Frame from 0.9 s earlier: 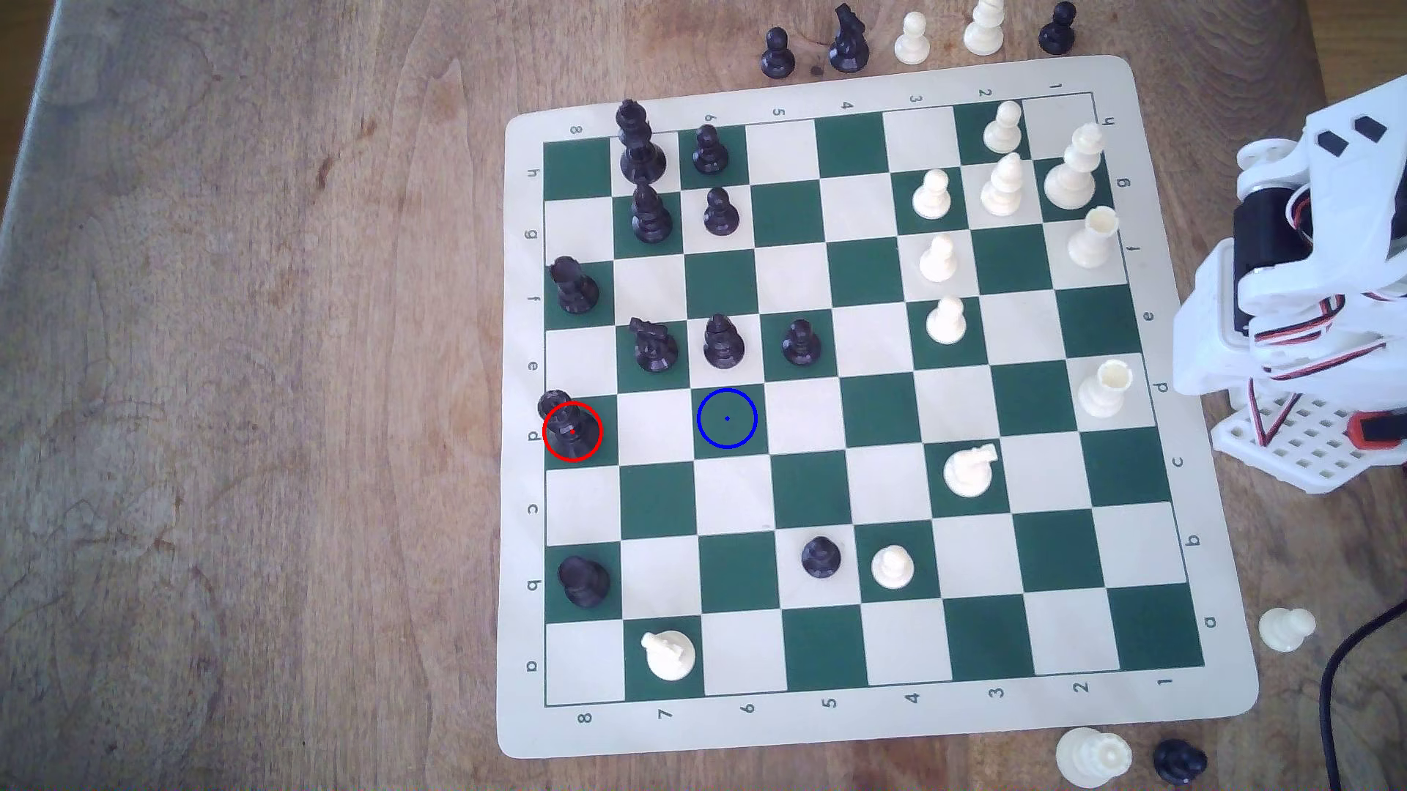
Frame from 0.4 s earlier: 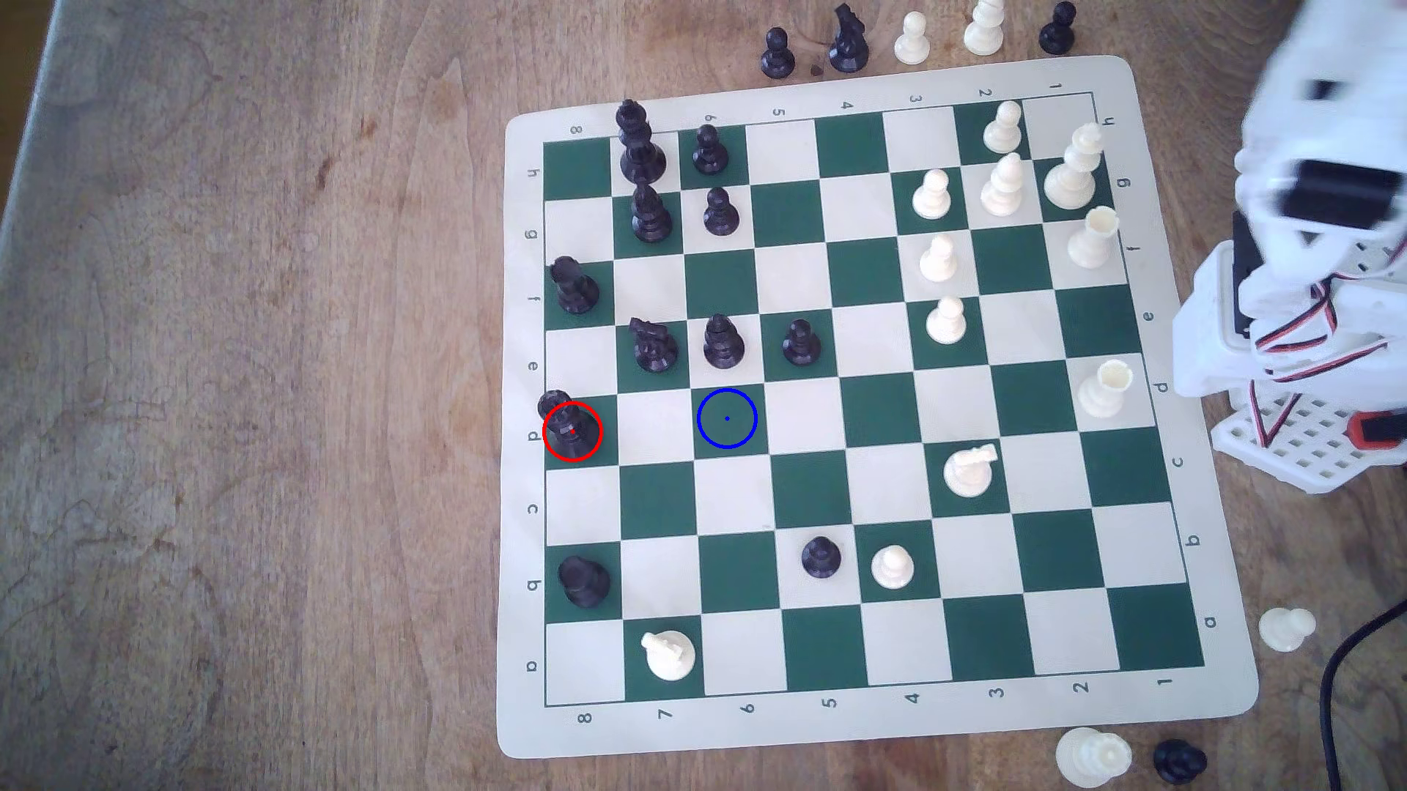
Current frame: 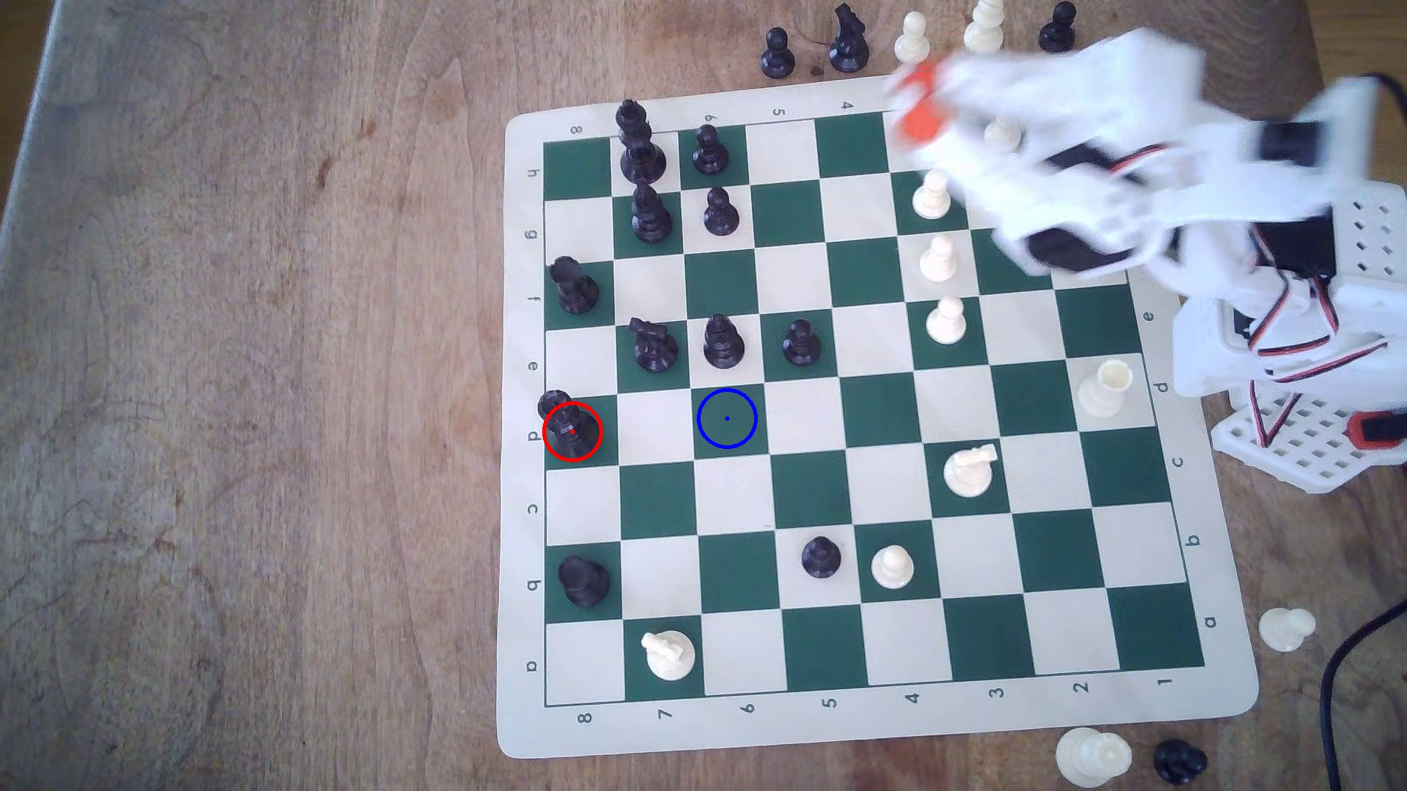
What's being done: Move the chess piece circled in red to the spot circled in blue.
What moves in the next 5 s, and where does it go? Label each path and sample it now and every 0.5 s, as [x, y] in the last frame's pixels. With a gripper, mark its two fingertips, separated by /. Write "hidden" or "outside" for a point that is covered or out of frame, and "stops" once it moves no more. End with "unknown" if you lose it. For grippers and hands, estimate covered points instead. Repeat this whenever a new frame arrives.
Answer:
black chess queen: [567, 422] [567, 422] [567, 422] [567, 422] [567, 422] [567, 422] [567, 422] hidden hidden [586, 409] [636, 392]
gripper: [869, 134]/[869, 134] [842, 286]/[842, 281] [698, 373]/[697, 342] [591, 414]/[593, 370] [548, 416]/[554, 371] [548, 417]/[552, 373] [541, 414]/[543, 387] [541, 414]/[544, 379] [551, 430]/[552, 406] [562, 427]/[562, 407] [646, 386]/[645, 363]

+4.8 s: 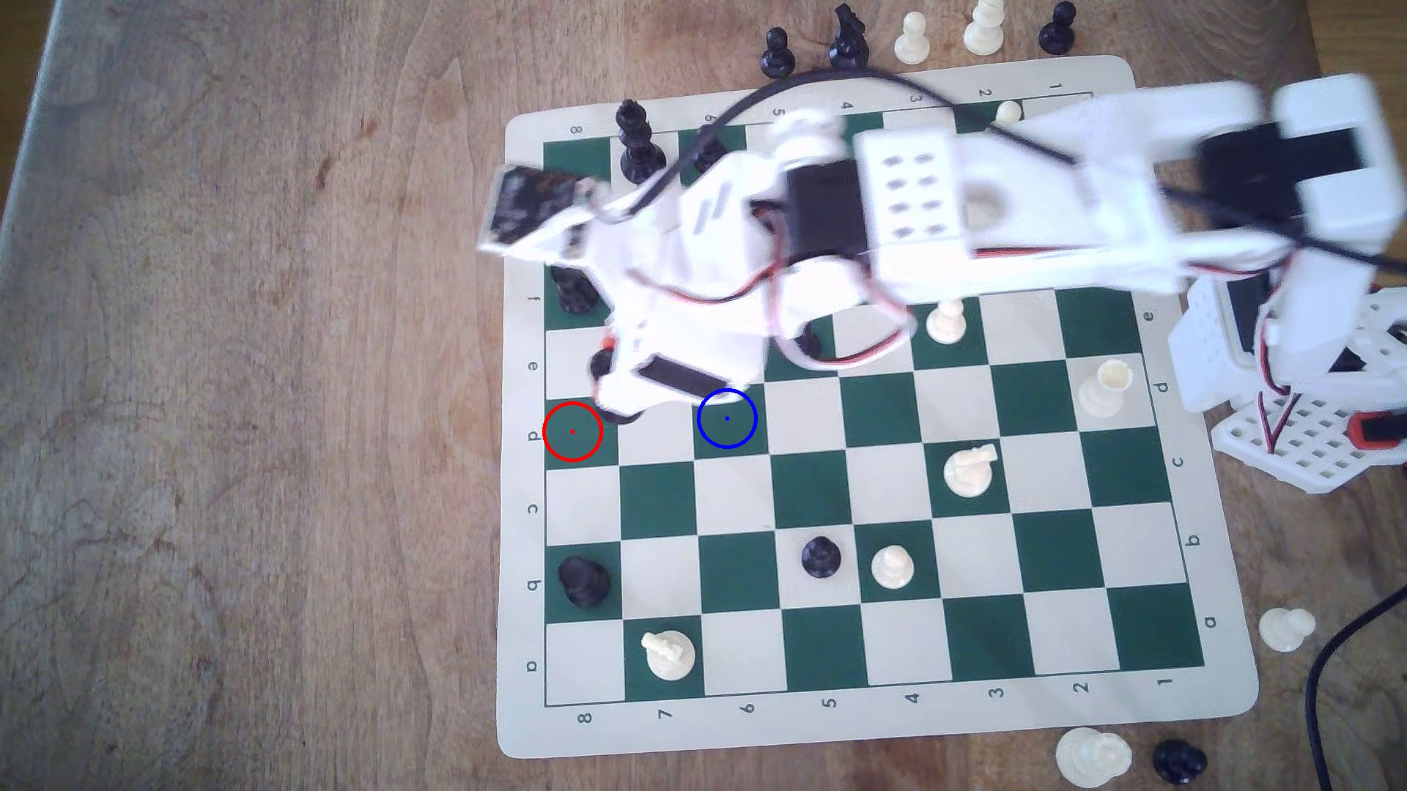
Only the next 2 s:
black chess queen: [613, 389] [669, 397] [725, 404] stops
gripper: [597, 396]/[596, 374] [712, 423]/[710, 401] stops

